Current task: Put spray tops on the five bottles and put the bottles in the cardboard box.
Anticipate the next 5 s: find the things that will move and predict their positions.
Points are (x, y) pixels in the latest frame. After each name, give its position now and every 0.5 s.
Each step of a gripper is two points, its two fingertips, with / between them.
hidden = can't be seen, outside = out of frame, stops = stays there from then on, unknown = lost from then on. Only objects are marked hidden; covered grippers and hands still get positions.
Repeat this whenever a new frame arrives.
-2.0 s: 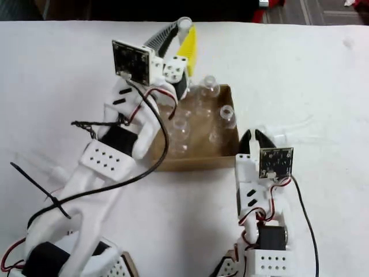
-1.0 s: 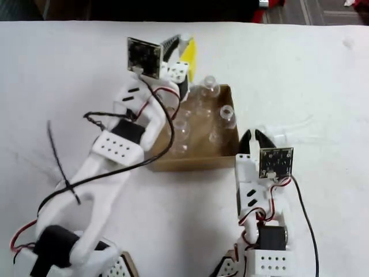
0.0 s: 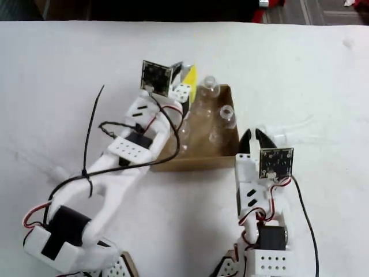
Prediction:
white spray top with tube: (187, 74) (185, 78) (185, 83) stops
left gripper: (183, 62)/(194, 65) (180, 62)/(194, 65) (169, 53)/(186, 55) (141, 64)/(158, 64) (103, 89)/(119, 86) (98, 99)/(114, 96) (102, 101)/(119, 99) (102, 101)/(119, 99) (103, 102)/(119, 100) stops

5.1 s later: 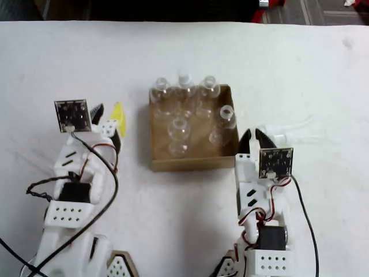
left gripper: (103, 104)/(120, 102) (103, 104)/(120, 102) (103, 104)/(120, 102) (97, 101)/(114, 99) (71, 95)/(90, 97) (70, 128)/(83, 142) (83, 155)/(87, 174) (87, 165)/(90, 186) (92, 175)/(96, 196) (95, 178)/(97, 197) (93, 181)/(93, 197)
right gripper: (250, 129)/(256, 129) (250, 129)/(256, 129) (250, 129)/(256, 129) (250, 129)/(256, 129) (250, 129)/(256, 129) (250, 129)/(256, 129) (248, 129)/(255, 129) (243, 129)/(250, 128) stops

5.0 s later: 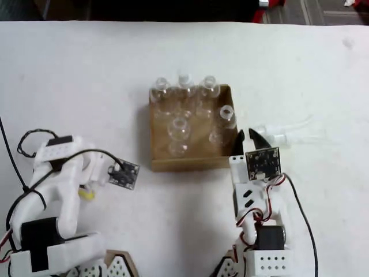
white spray top with tube: (47, 168) (47, 168) hidden hidden hidden hidden hidden hidden (132, 96) (121, 98) (123, 44)
left gripper: (93, 181)/(93, 197) (93, 183)/(93, 196) (101, 170)/(100, 182) (114, 148)/(113, 160) (114, 127)/(118, 140) (111, 111)/(120, 122) (126, 97)/(140, 103) (127, 94)/(146, 99) (125, 91)/(147, 95) (114, 87)/(136, 90) (114, 31)/(134, 31)

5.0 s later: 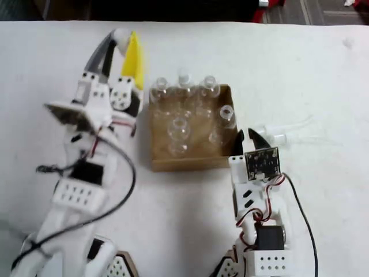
white spray top with tube: (123, 44) (135, 39) (147, 34) (153, 41) (154, 56) (158, 68) (162, 78) stops
left gripper: (114, 31)/(134, 31) (127, 26)/(145, 27) (140, 22)/(157, 22) (146, 30)/(163, 31) (147, 45)/(163, 46) (150, 52)/(165, 53) (147, 56)/(163, 56) (117, 66)/(133, 70) (88, 124)/(101, 138) (69, 179)/(80, 193) (64, 196)/(74, 210)

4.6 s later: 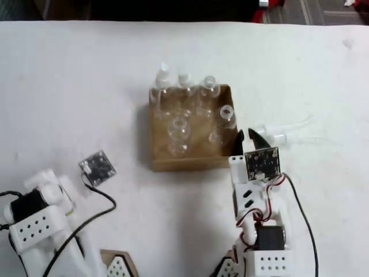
left gripper: (65, 190)/(76, 204) (64, 197)/(74, 212) (63, 204)/(73, 219) (63, 210)/(72, 226) (64, 212)/(73, 226) (54, 197)/(64, 209) (49, 196)/(58, 209) (43, 239)/(42, 254) (45, 248)/(41, 263) (52, 244)/(50, 259) (63, 236)/(63, 251)
right gripper: (242, 129)/(248, 128) (242, 129)/(248, 128) (242, 129)/(248, 128) (242, 129)/(248, 128) (239, 130)/(246, 129) (235, 132)/(241, 130) stops

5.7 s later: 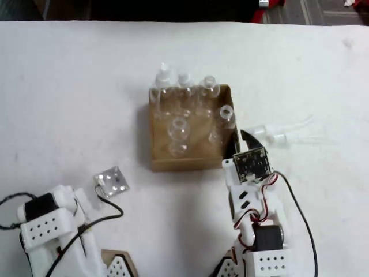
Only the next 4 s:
left gripper: (80, 219)/(86, 232) (86, 132)/(102, 135) (76, 132)/(86, 132) (85, 156)/(94, 157) (91, 173)/(100, 174) stops

